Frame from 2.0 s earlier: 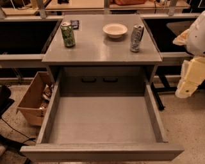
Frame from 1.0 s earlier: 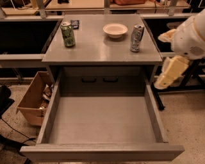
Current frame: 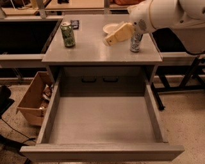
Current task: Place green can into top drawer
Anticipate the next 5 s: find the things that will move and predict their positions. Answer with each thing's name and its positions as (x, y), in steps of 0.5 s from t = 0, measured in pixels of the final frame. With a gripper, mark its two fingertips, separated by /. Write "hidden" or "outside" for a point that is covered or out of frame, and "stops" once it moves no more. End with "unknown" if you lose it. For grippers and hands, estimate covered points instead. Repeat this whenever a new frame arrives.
green can: (68, 35) (68, 35) (68, 35) (68, 35) (68, 35) (68, 35) (68, 35) (68, 35) (68, 34) (69, 36) (69, 44)
robot gripper: (105, 42)/(128, 9) (104, 40)/(128, 7) (95, 38)/(119, 9) (76, 37)/(101, 14) (56, 35)/(83, 17) (47, 33)/(73, 18) (52, 33)/(77, 19) (58, 31)/(77, 21) (60, 30)/(73, 23) (61, 33)/(72, 26) (60, 41)/(73, 32)

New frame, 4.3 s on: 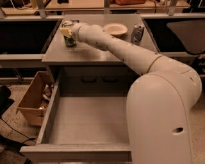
green can: (69, 34) (69, 41) (69, 49) (67, 63) (77, 81) (94, 88) (100, 86) (94, 91) (91, 94) (89, 99) (87, 102)
robot gripper: (61, 30)/(72, 24) (60, 38)/(72, 30) (60, 46)/(73, 36) (58, 61)/(72, 49) (68, 80)/(81, 67) (87, 88)/(97, 75) (94, 86)/(103, 74) (88, 92)/(96, 78) (85, 97)/(91, 82) (83, 102)/(88, 87) (81, 105)/(86, 91)

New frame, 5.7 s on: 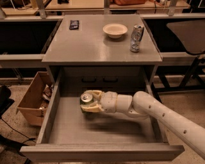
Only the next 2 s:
green can: (87, 103) (88, 106) (89, 109) stops
robot gripper: (81, 107)/(86, 92) (82, 113)/(90, 87) (84, 119)/(94, 83) (97, 113)/(101, 74) (111, 108)/(108, 65)

